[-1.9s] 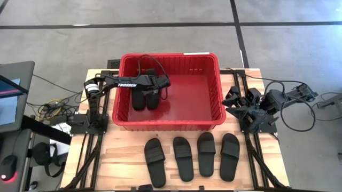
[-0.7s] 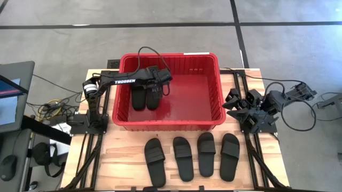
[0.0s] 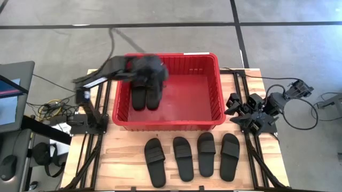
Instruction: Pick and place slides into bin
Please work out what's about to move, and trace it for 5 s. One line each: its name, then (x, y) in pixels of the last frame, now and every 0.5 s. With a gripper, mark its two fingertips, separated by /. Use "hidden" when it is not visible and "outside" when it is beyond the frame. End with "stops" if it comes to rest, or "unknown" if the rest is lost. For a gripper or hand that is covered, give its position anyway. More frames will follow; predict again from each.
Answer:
black slide sandal: (229, 157) (229, 157) (229, 157) (229, 157) (229, 157) (229, 157) (229, 157) (230, 156) (230, 155) (229, 161) (229, 167)
robot's left gripper: (166, 78)/(167, 86) (161, 110)/(162, 119) (159, 126)/(161, 135) (154, 125)/(156, 134) (149, 123)/(151, 131) (148, 125)/(151, 133) (148, 125)/(151, 133) (148, 126)/(151, 134) (148, 126)/(151, 133) (147, 125)/(150, 133) (147, 120)/(149, 128)
robot's right gripper: (231, 120)/(225, 113) (233, 127)/(227, 120) (231, 141)/(225, 135) (232, 159)/(230, 157) (230, 159)/(230, 156) (228, 160)/(229, 153) (230, 157)/(232, 148) (231, 153)/(233, 145) (232, 149)/(233, 148) (234, 154)/(234, 153) (231, 156)/(231, 156)

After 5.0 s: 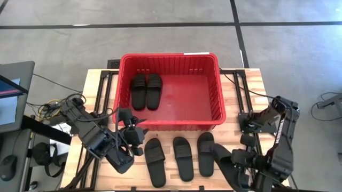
black slide sandal: (229, 167) (217, 154) (204, 134) (201, 110) (199, 90) (198, 82) (199, 82) (200, 84) (201, 86) (201, 83) (201, 82)
robot's left gripper: (147, 120)/(149, 128) (146, 119)/(148, 127) (146, 114)/(149, 122) (144, 117)/(147, 125) (140, 113)/(145, 121) (139, 95)/(146, 102) (142, 81)/(149, 88) (131, 70)/(138, 76) stops
robot's right gripper: (230, 156)/(230, 156) (217, 144)/(217, 144) (205, 122)/(205, 122) (202, 100)/(202, 100) (199, 81)/(199, 81) (198, 74)/(198, 74) (199, 76)/(199, 76) (200, 78)/(200, 78) (200, 81)/(200, 81) (200, 77)/(200, 77) (200, 76)/(200, 76)

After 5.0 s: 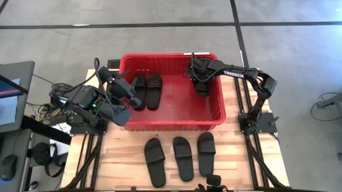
black slide sandal: (201, 82) (203, 86) (203, 88) stops
robot's left gripper: (130, 71)/(136, 77) (130, 71)/(136, 77) (130, 71)/(136, 77) (130, 71)/(137, 77) (130, 71)/(137, 77) (130, 71)/(137, 77) (130, 71)/(136, 77) (129, 69)/(136, 75) (129, 67)/(136, 73) (132, 72)/(138, 78) (136, 81)/(140, 88)
robot's right gripper: (200, 76)/(200, 76) (203, 80)/(203, 80) (203, 82)/(203, 81) (202, 84)/(203, 79) (201, 87)/(203, 79) (205, 88)/(206, 80) (207, 91)/(207, 82) (211, 113)/(210, 102) (219, 136)/(216, 126) (234, 157)/(231, 146) (218, 159)/(218, 147)

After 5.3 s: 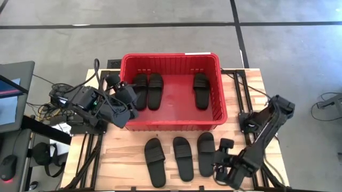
black slide sandal: (206, 154) (206, 154) (206, 154) (206, 154) (206, 156) (207, 163) (209, 174) (204, 172) (201, 152) (198, 124) (196, 101)
robot's right gripper: (211, 164)/(213, 153) (203, 161)/(206, 151) (204, 157)/(207, 148) (203, 153)/(205, 144) (203, 147)/(204, 145) (204, 152)/(204, 152) (208, 160)/(209, 160) (200, 156)/(200, 156) (196, 137)/(196, 137) (195, 110)/(195, 110) (195, 84)/(195, 84)

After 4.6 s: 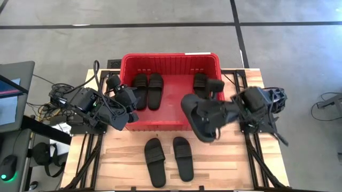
black slide sandal: (198, 118) (196, 96) (190, 82) (184, 78) (181, 78) (179, 78) (179, 79) (182, 82) (184, 85) (186, 87) (186, 88)
robot's left gripper: (137, 89)/(141, 96) (136, 88)/(141, 95) (138, 92)/(142, 99) (138, 95)/(142, 103) (138, 96)/(142, 103) (138, 96)/(142, 103) (138, 95)/(142, 102) (137, 94)/(142, 102) (137, 92)/(142, 99) stops
robot's right gripper: (195, 104)/(195, 104) (194, 80)/(194, 80) (185, 70)/(185, 70) (181, 71)/(181, 71) (177, 74)/(177, 74) (175, 74)/(175, 74) (174, 77)/(174, 77) (175, 78)/(175, 78) (181, 81)/(181, 81) (183, 83)/(183, 83) (185, 82)/(185, 82)

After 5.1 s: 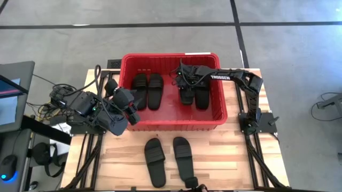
robot's right gripper: (185, 82)/(185, 82) (186, 83)/(186, 83) (185, 83)/(185, 83) (184, 82)/(184, 82) (183, 80)/(183, 80) (185, 80)/(185, 80) (186, 83)/(186, 82) (185, 86)/(185, 84) (186, 89)/(185, 83) (187, 90)/(186, 82) (189, 87)/(189, 79)

